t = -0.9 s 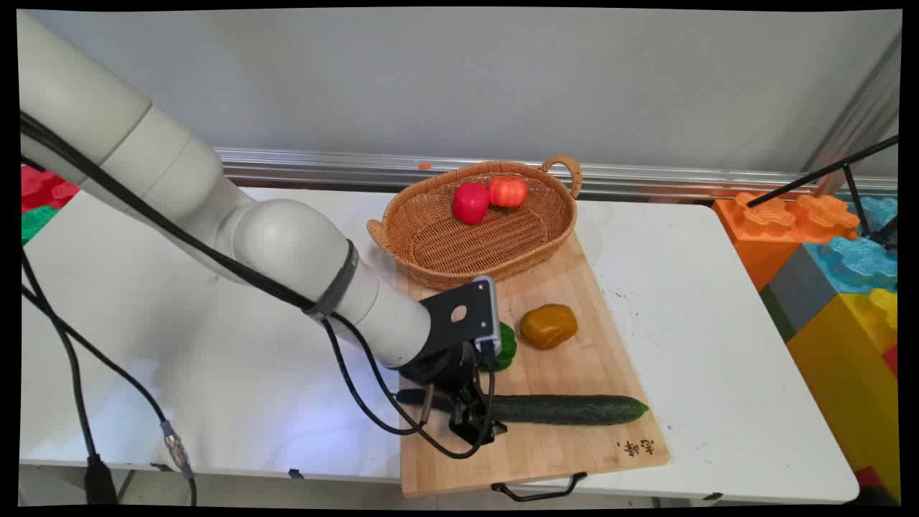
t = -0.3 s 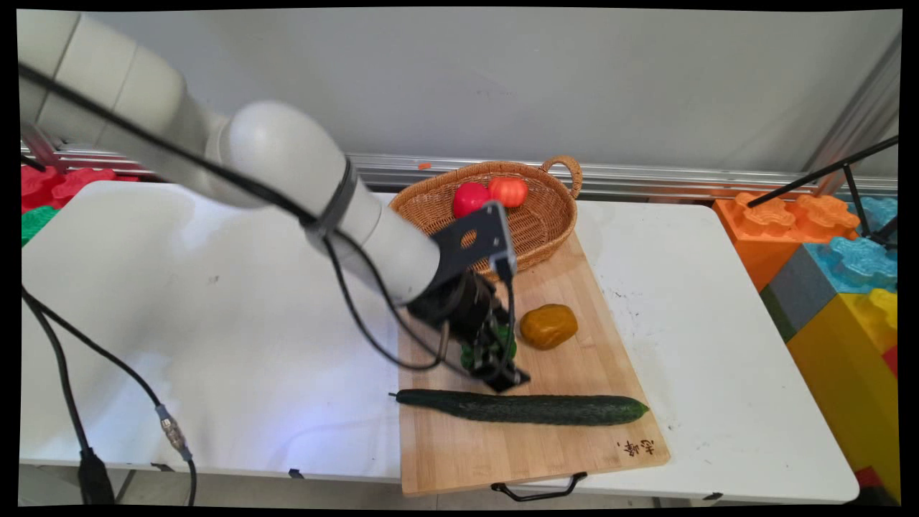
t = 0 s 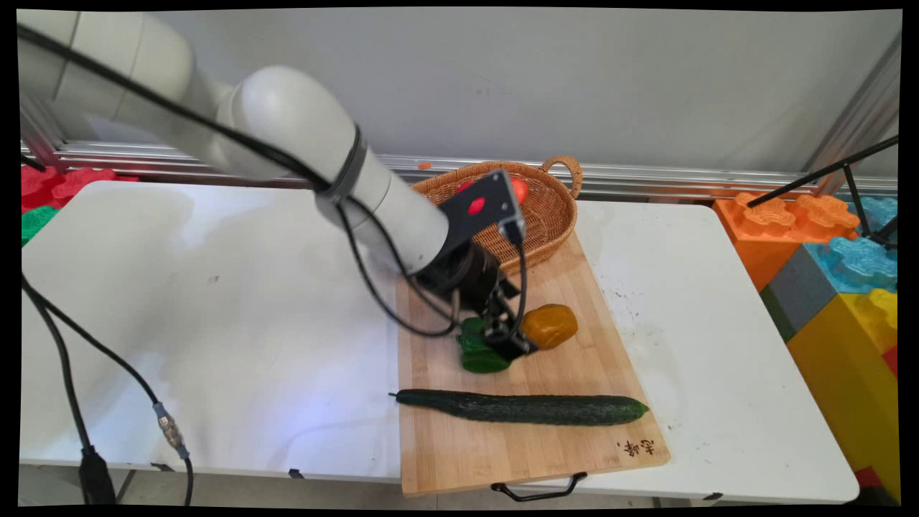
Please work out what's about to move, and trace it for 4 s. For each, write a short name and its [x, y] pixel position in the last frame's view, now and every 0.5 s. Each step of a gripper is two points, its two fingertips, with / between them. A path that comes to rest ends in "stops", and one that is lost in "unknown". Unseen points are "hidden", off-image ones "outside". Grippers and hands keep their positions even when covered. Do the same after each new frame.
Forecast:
yellow-brown potato: [549, 326] [549, 326] [549, 326] [549, 326] [549, 326] [549, 286] [545, 232] [539, 215] [534, 203]
robot gripper: [518, 353]/[511, 316] [548, 336]/[538, 302] [566, 342]/[551, 307] [561, 343]/[547, 310] [557, 345]/[544, 313] [555, 304]/[544, 274] [553, 249]/[541, 221] [546, 229]/[536, 205] [541, 214]/[533, 192]

